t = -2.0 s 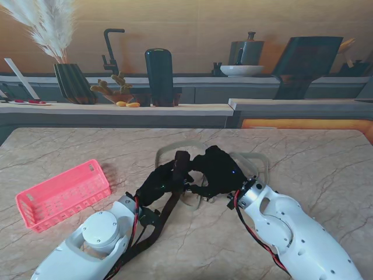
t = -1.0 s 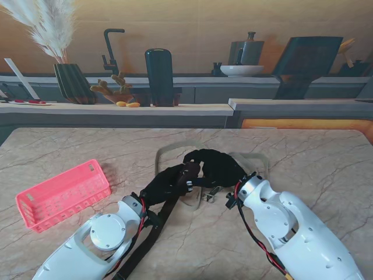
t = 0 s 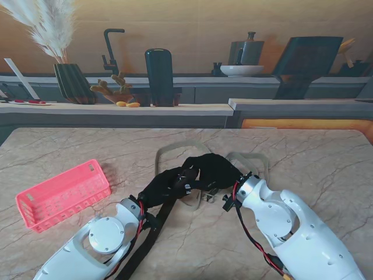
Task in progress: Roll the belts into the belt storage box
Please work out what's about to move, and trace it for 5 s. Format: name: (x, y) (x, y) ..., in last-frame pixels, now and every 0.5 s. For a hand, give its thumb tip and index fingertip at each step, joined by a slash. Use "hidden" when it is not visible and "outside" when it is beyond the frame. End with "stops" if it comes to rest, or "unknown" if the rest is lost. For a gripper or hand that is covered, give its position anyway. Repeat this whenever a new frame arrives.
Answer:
dark brown belt: (161, 214) (173, 201) (184, 188) (186, 186) (186, 187) (183, 192) (182, 194) (184, 194) (185, 191) stops
left hand: (189, 191)/(191, 180) (189, 187)/(193, 176) (189, 183)/(195, 173) (192, 184)/(197, 176) (193, 185)/(197, 179) (192, 185)/(195, 180) (189, 186)/(193, 183) (185, 186)/(190, 181) (180, 182)/(188, 176) (185, 183)/(189, 173) (190, 182)/(189, 169)
right hand: (186, 186)/(182, 167) (190, 170)/(185, 153) (194, 154)/(188, 140) (196, 151)/(191, 138) (195, 152)/(191, 139) (190, 162)/(185, 149) (189, 177)/(180, 161) (187, 185)/(179, 167) (187, 190)/(182, 170) (188, 194)/(186, 171) (191, 193)/(189, 170)

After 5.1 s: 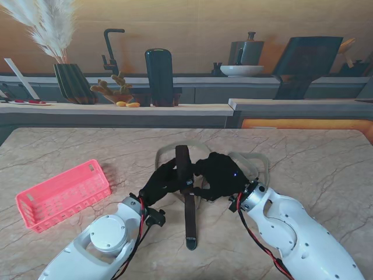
dark brown belt: (186, 188) (185, 191) (187, 193) (187, 195) (188, 186) (189, 175) (191, 166) (192, 166) (189, 173) (190, 177) (190, 177)
left hand: (191, 182)/(189, 168) (192, 185)/(191, 170) (194, 189)/(193, 172) (194, 190)/(194, 172) (194, 188)/(194, 172) (195, 188)/(196, 174) (195, 189)/(199, 179) (196, 189)/(201, 183) (195, 188)/(199, 184) (191, 185)/(196, 182) (187, 183)/(193, 180)
right hand: (191, 192)/(190, 170) (197, 184)/(189, 153) (190, 179)/(186, 153) (187, 178)/(184, 158) (188, 173)/(184, 154) (189, 163)/(185, 143) (191, 154)/(186, 132) (191, 154)/(187, 133) (189, 164)/(185, 144) (190, 174)/(184, 156) (190, 184)/(184, 163)

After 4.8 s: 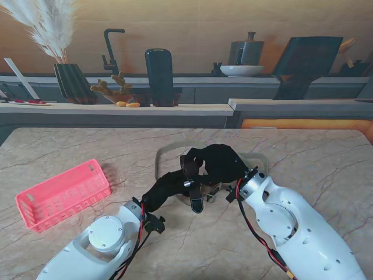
dark brown belt: (191, 178) (189, 176) (187, 173) (185, 170) (184, 168) (164, 163) (129, 156) (100, 161) (79, 173) (65, 182) (56, 190)
left hand: (188, 184)/(194, 181) (185, 183)/(192, 179) (187, 183)/(190, 175) (190, 182)/(189, 170) (190, 179)/(188, 163) (168, 175)/(167, 157) (131, 172)/(129, 153) (100, 178)/(98, 159) (78, 188)/(76, 171) (65, 196)/(62, 180) (57, 203)/(53, 187)
right hand: (191, 180)/(183, 162) (190, 188)/(185, 166) (191, 190)/(188, 167) (193, 192)/(191, 168) (198, 189)/(197, 169) (203, 185)/(202, 170) (204, 186)/(204, 171) (204, 186)/(204, 172) stops

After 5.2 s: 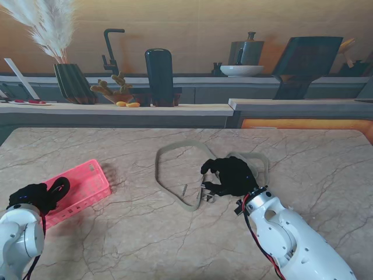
dark brown belt: (54, 194) (55, 197) (55, 197) (55, 198) (55, 199) stops
left hand: (56, 206)/(51, 190) (55, 208)/(51, 192) (55, 209)/(51, 192) (53, 209)/(49, 189) (55, 204)/(50, 185) (69, 198)/(65, 181) (102, 190)/(99, 174) (129, 184)/(128, 169) (143, 185)/(143, 171) (156, 186)/(158, 173) (167, 186)/(170, 173)
right hand: (202, 185)/(202, 173) (202, 185)/(203, 173) (202, 185)/(203, 173) (202, 184)/(203, 172) (203, 183)/(204, 172) (204, 184)/(205, 172) (205, 186)/(206, 175) (208, 188)/(207, 177) (213, 192)/(209, 180) (217, 195)/(210, 184) (220, 197)/(211, 187)

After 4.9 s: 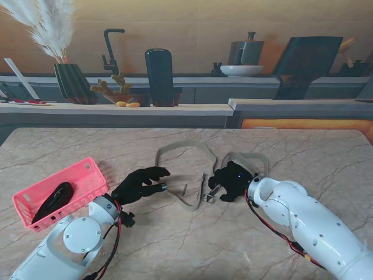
left hand: (167, 187)/(170, 174) (169, 184)/(171, 172) (173, 182)/(175, 170) (177, 181)/(179, 165) (187, 179)/(185, 158) (202, 175)/(192, 156) (208, 171)/(196, 157) (209, 168)/(199, 158) (208, 169)/(198, 157) (207, 170)/(198, 157) (205, 170)/(196, 156)
right hand: (221, 198)/(211, 187) (218, 194)/(212, 186) (208, 190)/(210, 183) (202, 179)/(206, 170) (197, 168)/(200, 158) (192, 158)/(196, 148) (193, 151)/(198, 142) (195, 148)/(201, 141) (196, 148)/(203, 141) (198, 151)/(204, 142) (204, 157)/(207, 142)

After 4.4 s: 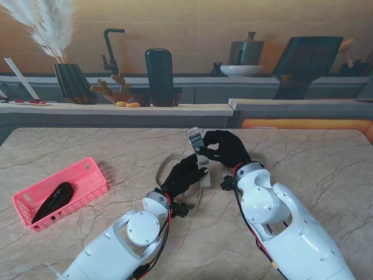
left hand: (207, 170)/(198, 157) (205, 170)/(196, 156) (202, 170)/(194, 156) (201, 170)/(193, 155) (202, 170)/(193, 155) (202, 170)/(193, 155) (203, 169)/(194, 153) (202, 170)/(197, 150) (199, 173)/(193, 149) (203, 175)/(193, 150) (202, 173)/(193, 152)
right hand: (196, 150)/(204, 142) (203, 156)/(207, 142) (210, 162)/(209, 142) (207, 166)/(206, 141) (199, 165)/(199, 144) (198, 161)/(198, 149) (198, 160)/(198, 150) (196, 162)/(196, 150) (194, 160)/(194, 150) (189, 163)/(192, 152) (188, 164)/(189, 153)

